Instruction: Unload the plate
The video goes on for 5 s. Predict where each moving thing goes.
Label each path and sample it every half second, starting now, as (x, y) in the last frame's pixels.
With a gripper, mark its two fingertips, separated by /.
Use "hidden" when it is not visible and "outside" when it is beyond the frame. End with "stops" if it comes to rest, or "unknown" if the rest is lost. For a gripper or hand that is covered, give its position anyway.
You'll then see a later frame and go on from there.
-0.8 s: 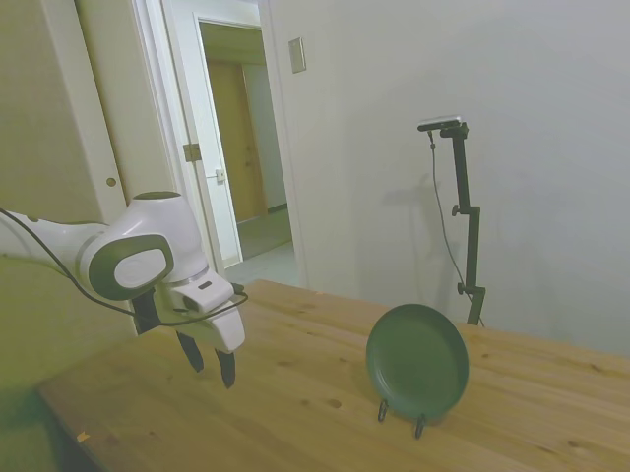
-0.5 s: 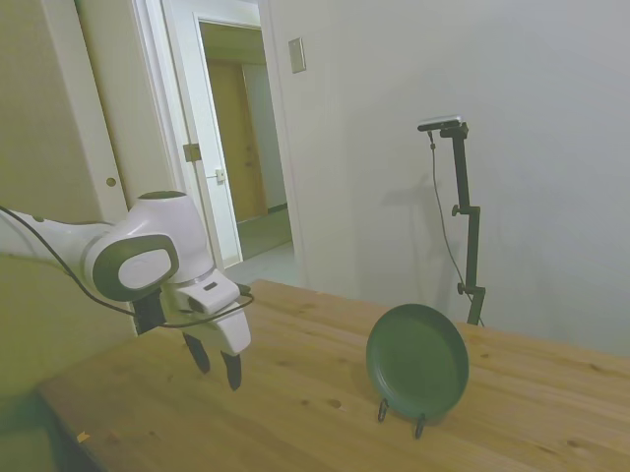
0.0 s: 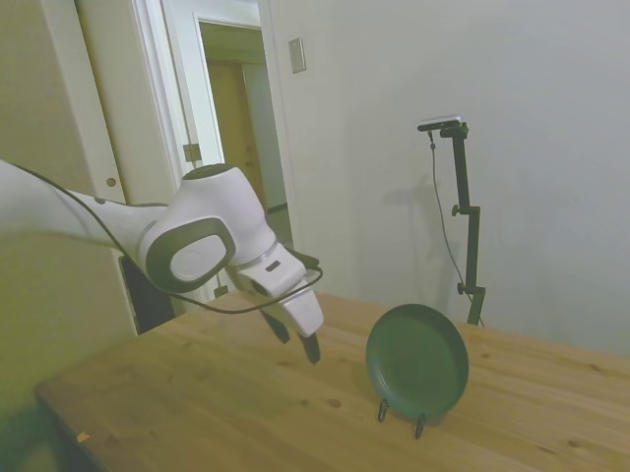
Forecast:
green plate: (417, 363) (417, 363) (417, 363) (417, 363) (417, 363) (417, 363) (417, 363) (422, 356) (425, 351) (405, 335) (369, 349)
gripper: (318, 358)/(291, 339) (376, 334)/(348, 318) (380, 321)/(355, 311) (394, 327)/(370, 317) (395, 327)/(370, 317) (388, 329)/(362, 319) (387, 331)/(367, 322) (380, 329)/(375, 327) (377, 328)/(377, 328) (359, 304)/(359, 304) (299, 287)/(299, 287)

